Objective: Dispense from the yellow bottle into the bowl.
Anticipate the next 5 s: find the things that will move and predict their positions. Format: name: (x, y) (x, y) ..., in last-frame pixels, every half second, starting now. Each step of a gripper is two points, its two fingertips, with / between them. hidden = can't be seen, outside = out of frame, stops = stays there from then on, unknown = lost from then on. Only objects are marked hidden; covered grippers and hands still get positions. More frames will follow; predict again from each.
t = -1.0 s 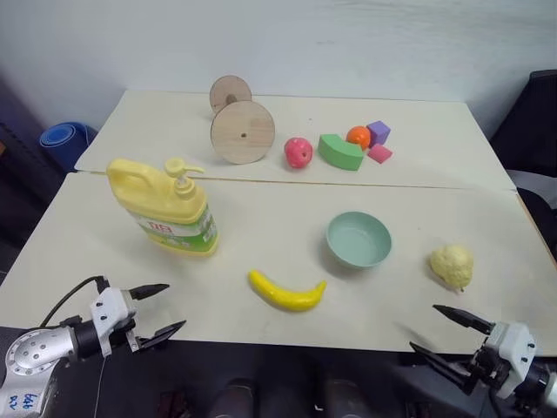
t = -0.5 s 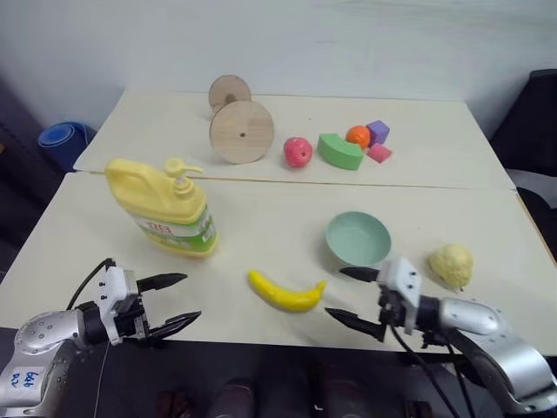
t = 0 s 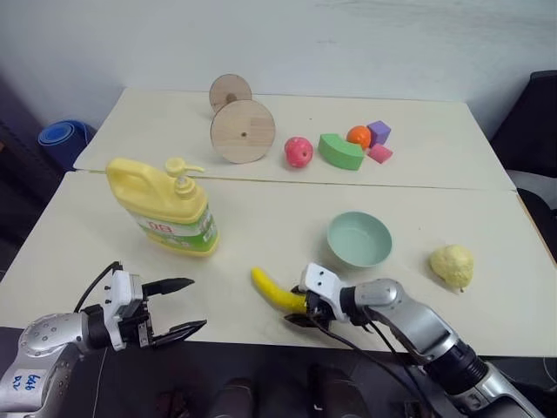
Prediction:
yellow banana: (286, 293) (352, 232) (433, 221) (392, 243) (392, 243) (392, 243) (387, 243) (381, 243) stops
pale green bowl: (359, 239) (359, 239) (359, 239) (359, 239) (356, 239) (344, 233) (295, 212) (253, 190) (227, 176) (220, 179) (217, 181)
left gripper: (194, 281)/(207, 321) (205, 259)/(218, 299) (216, 241)/(232, 280) (209, 245)/(225, 282) (205, 249)/(222, 285) (178, 236)/(201, 266) (167, 195)/(182, 213) (175, 158)/(182, 167) (182, 136)/(185, 140) (184, 140)/(187, 144) (185, 149)/(188, 152)
right gripper: (290, 291)/(284, 317) (359, 243)/(347, 258) (428, 222)/(416, 229) (365, 232)/(350, 265) (330, 250)/(316, 268) (326, 245)/(320, 250) (287, 228)/(282, 236) (254, 210)/(250, 219) (233, 198)/(229, 209) (226, 199)/(224, 210) (224, 200)/(221, 212)

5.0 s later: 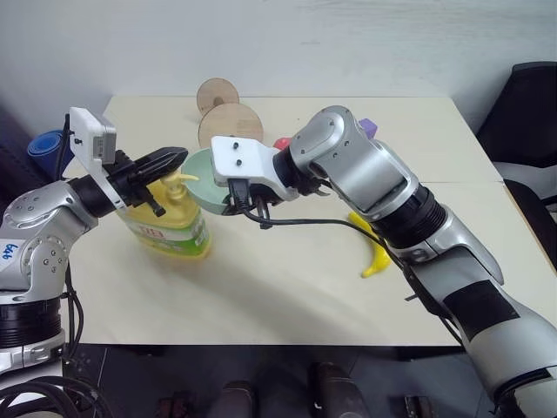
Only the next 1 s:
pale green bowl: (217, 181) (307, 220) (322, 236)
left gripper: (185, 149)/(188, 152) (171, 183)/(173, 186) (185, 250)/(193, 265)
right gripper: (224, 200)/(221, 212) (305, 234)/(300, 244) (319, 247)/(316, 273)

